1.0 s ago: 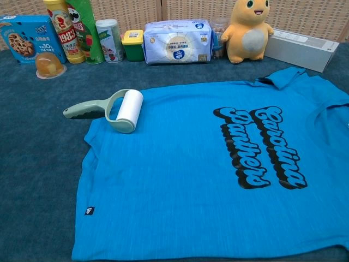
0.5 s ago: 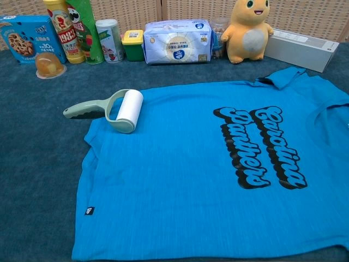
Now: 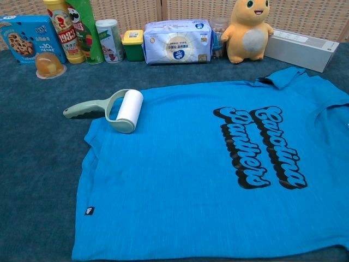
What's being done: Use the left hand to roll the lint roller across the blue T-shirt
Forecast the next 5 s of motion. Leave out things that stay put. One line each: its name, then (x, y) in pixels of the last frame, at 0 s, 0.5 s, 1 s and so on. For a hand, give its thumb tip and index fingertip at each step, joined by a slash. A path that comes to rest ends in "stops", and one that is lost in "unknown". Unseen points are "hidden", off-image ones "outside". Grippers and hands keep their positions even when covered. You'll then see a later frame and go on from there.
green-handled lint roller: (109, 110) (109, 110) (109, 110) (109, 110) (108, 112) (106, 113) (104, 110) (101, 105) (102, 101) (106, 97) (109, 93)
five-fingered robot hand: outside (36, 124)/(74, 79) (60, 129)/(95, 90) (72, 137)/(106, 101) (81, 135)/(110, 100) (88, 135)/(108, 101) (91, 130)/(104, 99) (94, 120)/(102, 94) (98, 102)/(102, 89) (100, 96)/(103, 90) (104, 91)/(106, 86)

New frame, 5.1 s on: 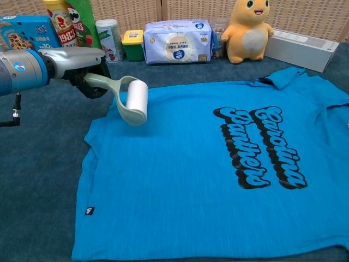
green-handled lint roller: (109, 93) (117, 99) (129, 102) (146, 102) (166, 99) (193, 98) (209, 100) (194, 100) (159, 99) (120, 98) (102, 102)
five-fingered robot hand: (105, 91)/(107, 85) (111, 97)/(115, 91) (124, 99)/(127, 93) (141, 100)/(143, 94) (160, 100)/(162, 93) (187, 99)/(189, 92) (202, 102)/(205, 93) (185, 104)/(189, 95) (150, 104)/(155, 95) (113, 103)/(118, 93) (93, 106)/(103, 90)

